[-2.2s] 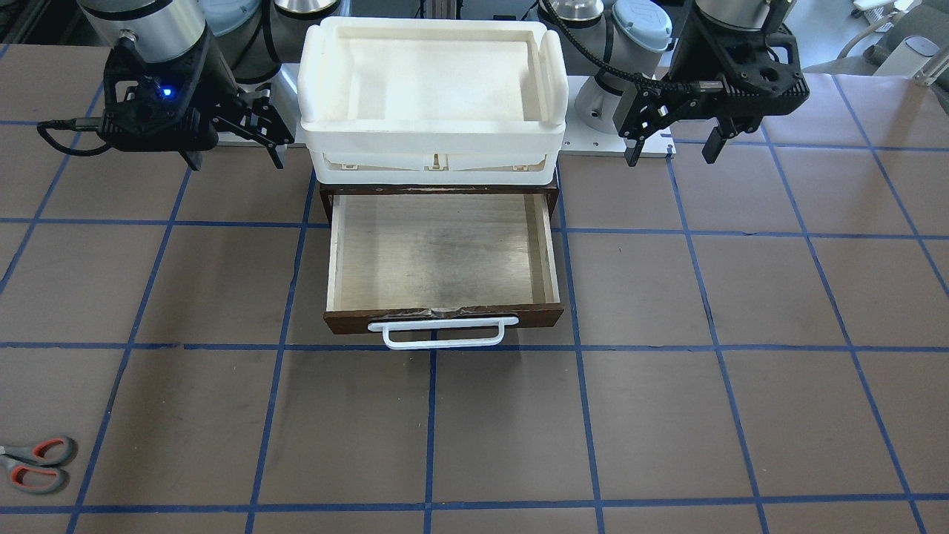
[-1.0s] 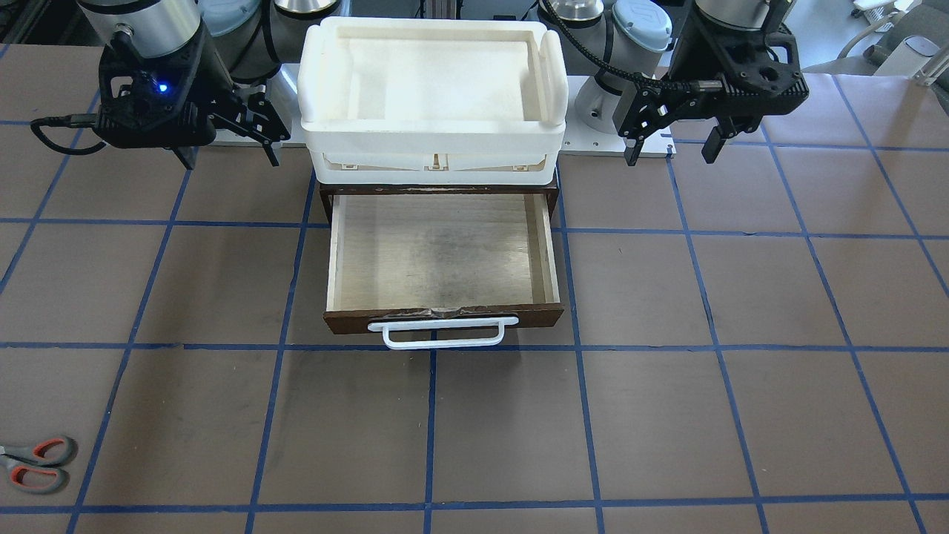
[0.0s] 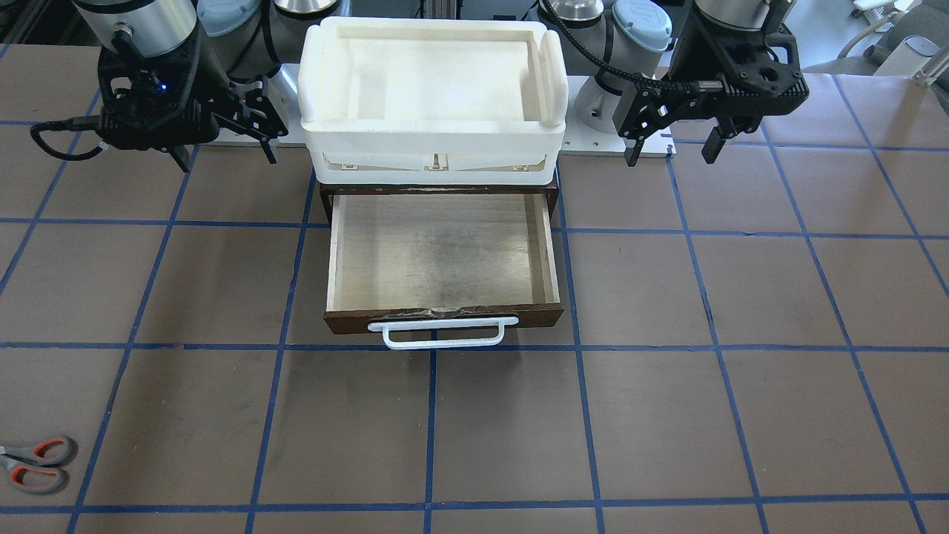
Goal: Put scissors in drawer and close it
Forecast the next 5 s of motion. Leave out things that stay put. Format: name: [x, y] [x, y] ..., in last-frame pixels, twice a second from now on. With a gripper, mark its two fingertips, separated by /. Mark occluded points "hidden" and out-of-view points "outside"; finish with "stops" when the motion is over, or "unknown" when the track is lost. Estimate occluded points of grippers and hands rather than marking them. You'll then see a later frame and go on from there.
left gripper: [185, 171]/[273, 162] [143, 205]/[228, 180] [100, 240]/[184, 199] [66, 283]/[141, 234] [39, 333]/[99, 284] [13, 384]/[57, 335] [0, 418]/[38, 369] [0, 438]/[40, 389] [0, 458]/[42, 409] [0, 466]/[39, 422] [0, 471]/[33, 432]

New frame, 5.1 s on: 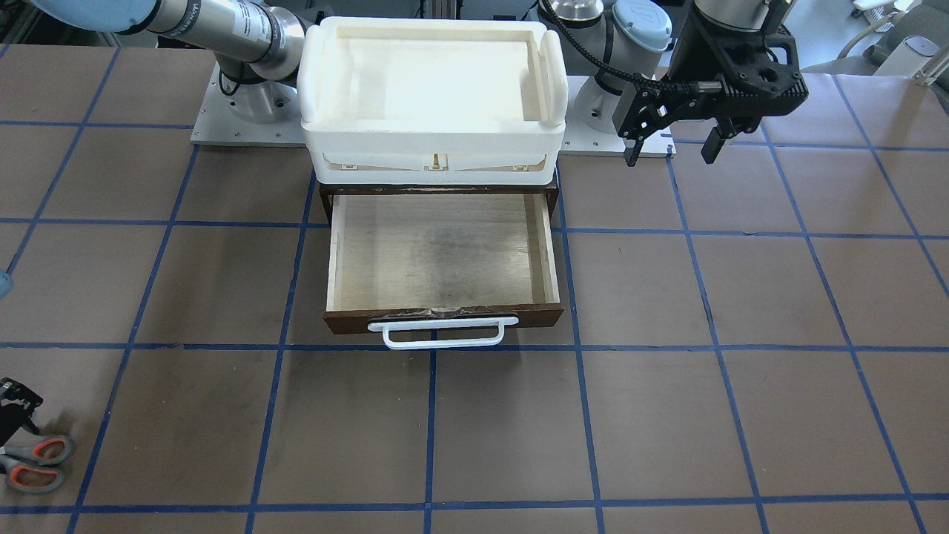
scissors with orange and grey handles: [6, 463] [13, 445] [20, 426] [27, 408] [150, 353] [286, 303] [374, 276] [408, 267] [434, 262] [440, 267] [442, 277]
left gripper: [0, 472]/[33, 433] [5, 453]/[30, 421] [10, 435]/[28, 410] [15, 417]/[25, 398] [128, 364]/[135, 349] [264, 314]/[268, 300] [358, 287]/[360, 274] [399, 280]/[401, 267] [430, 278]/[431, 264] [440, 284]/[440, 270] [442, 291]/[442, 277]

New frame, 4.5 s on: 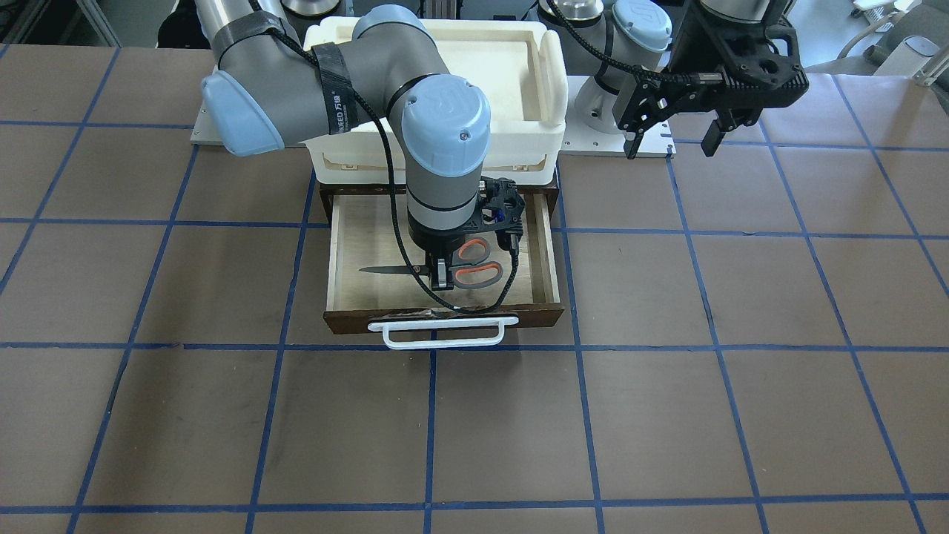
left gripper: [440, 285]/[440, 270] [442, 291]/[442, 277] [424, 292]/[436, 277] [369, 282]/[413, 261] [313, 273]/[391, 246] [268, 255]/[351, 236] [224, 236]/[309, 226] [179, 218]/[267, 216] [181, 214]/[268, 212] [189, 212]/[275, 209] [190, 212]/[275, 209]
right gripper: [629, 157]/[707, 154] [627, 149]/[706, 146] [618, 153]/[696, 150] [596, 180]/[673, 178] [573, 206]/[651, 205] [523, 249]/[603, 248] [469, 293]/[552, 293] [415, 338]/[501, 338] [404, 351]/[489, 351] [401, 360]/[484, 360] [402, 363]/[483, 363]

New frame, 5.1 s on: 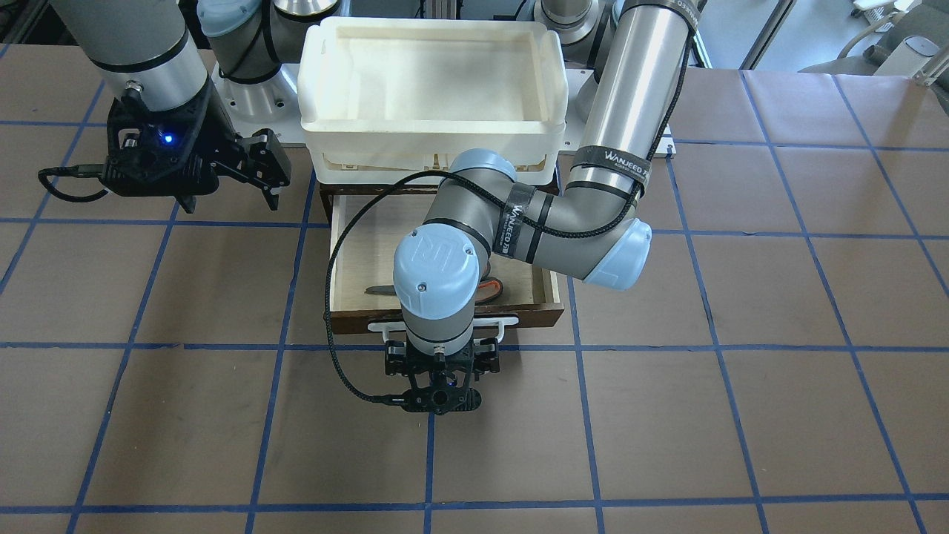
scissors with orange and grey handles: [443, 285] [442, 278] [441, 271] [440, 261] [441, 248] [442, 234] hidden hidden hidden hidden hidden
wooden drawer with white handle: [442, 264] [441, 258] [439, 252] [439, 242] [440, 231] [442, 220] [441, 211] [441, 202] [440, 196] [440, 192] [439, 189]
right gripper: [402, 363]/[483, 363] [398, 353]/[480, 353] [394, 342]/[477, 342] [393, 329]/[476, 329] [397, 314]/[480, 314] [402, 299]/[485, 299] [402, 284]/[485, 284] [403, 270]/[485, 270] [403, 260]/[485, 260] [403, 255]/[484, 255] [403, 249]/[484, 249]

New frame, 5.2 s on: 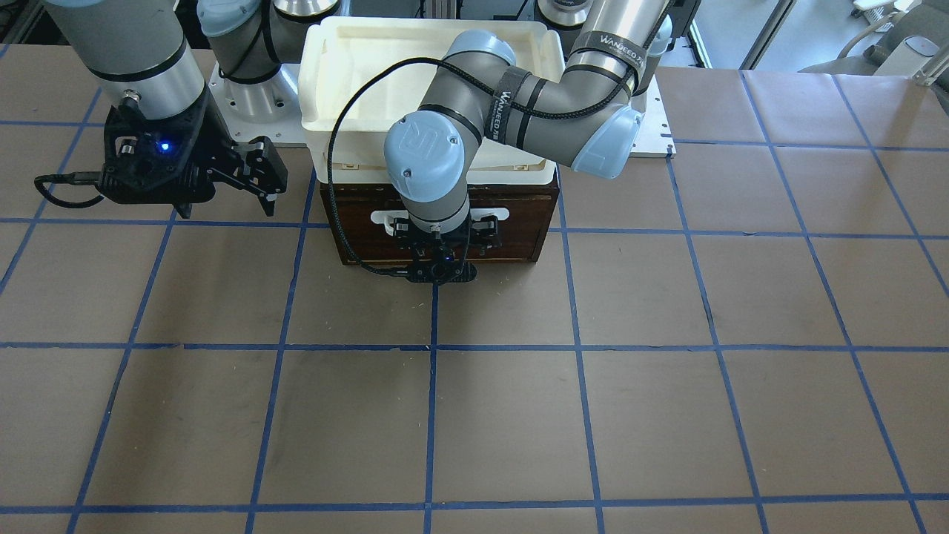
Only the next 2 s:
right gripper: [403, 246]/[483, 246] [423, 227]/[503, 230] [443, 208]/[522, 214] [462, 189]/[541, 198] [513, 184]/[592, 193]

